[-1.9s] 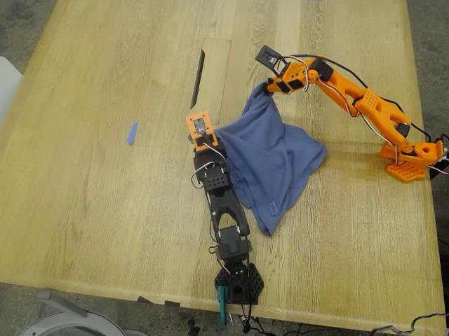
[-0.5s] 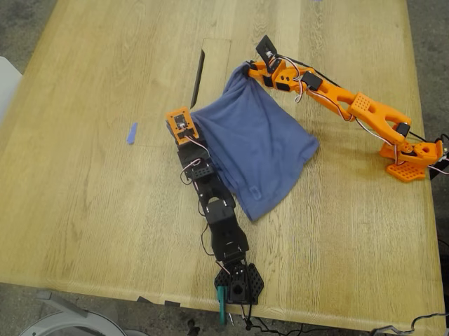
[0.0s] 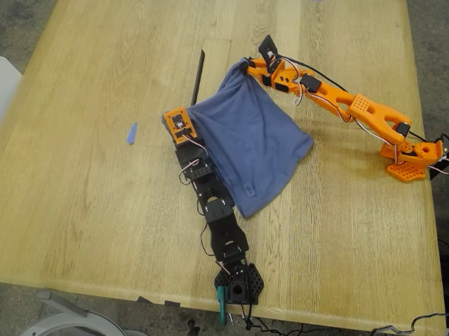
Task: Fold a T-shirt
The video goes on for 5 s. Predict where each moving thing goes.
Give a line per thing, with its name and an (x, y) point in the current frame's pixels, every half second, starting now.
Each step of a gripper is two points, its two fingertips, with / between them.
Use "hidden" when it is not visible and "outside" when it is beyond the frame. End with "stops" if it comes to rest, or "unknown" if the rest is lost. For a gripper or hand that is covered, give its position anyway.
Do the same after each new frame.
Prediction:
blue T-shirt: (244, 137) (246, 137) (248, 137) (250, 141) (253, 145) (256, 148) (258, 151) (258, 154) (257, 157) (257, 159) (257, 164)
left gripper: (174, 119)/(177, 118) (177, 118)/(181, 117) (180, 118)/(184, 116) (192, 129)/(195, 127) (203, 140)/(206, 139) (214, 150)/(217, 150) (228, 158)/(232, 157) (239, 166)/(243, 166) (247, 174)/(251, 174) (258, 181)/(264, 182) (263, 191)/(273, 194)
right gripper: (239, 67)/(240, 65) (242, 65)/(243, 63) (246, 64)/(246, 62) (257, 73)/(257, 71) (268, 82)/(268, 80) (279, 92)/(279, 90) (289, 102)/(288, 100) (296, 114)/(294, 110) (297, 131)/(300, 115) (298, 139)/(300, 118) (294, 140)/(297, 118)

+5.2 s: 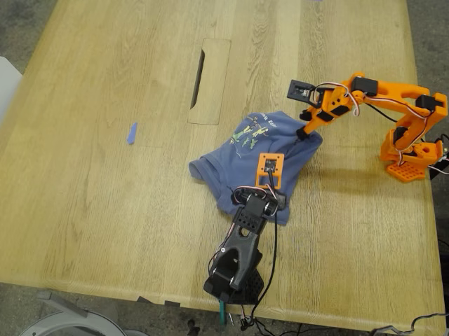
left gripper: (265, 195)/(277, 198) (248, 171)/(252, 171) (225, 162)/(229, 162) (214, 167)/(217, 166) (218, 164)/(221, 162) (221, 160)/(225, 159) (225, 156)/(229, 155) (225, 161)/(229, 160) (207, 166)/(210, 165) (199, 167)/(202, 166) (193, 170)/(196, 168)
right gripper: (293, 141)/(296, 118) (279, 130)/(277, 126) (272, 141)/(272, 138) (286, 148)/(286, 145) (285, 144)/(284, 141) (284, 140)/(283, 137) (283, 136)/(282, 134) (283, 148)/(282, 146) (300, 148)/(300, 146) (320, 146)/(319, 144) (325, 138)/(324, 136)

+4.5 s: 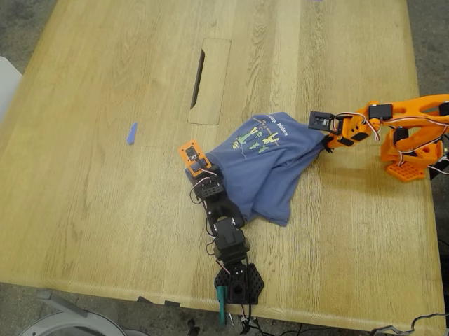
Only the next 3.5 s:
left gripper: (199, 167)/(202, 166) (193, 170)/(196, 168) (189, 178)/(193, 176) (189, 195)/(192, 193) (189, 212)/(191, 210) (188, 228)/(190, 225) (188, 242)/(189, 239) (187, 256)/(187, 253)
right gripper: (320, 146)/(319, 144) (325, 138)/(324, 136) (329, 131)/(330, 129) (334, 123)/(335, 121) (338, 115)/(341, 114) (344, 107)/(347, 107) (353, 101)/(355, 101) (361, 94)/(364, 95)

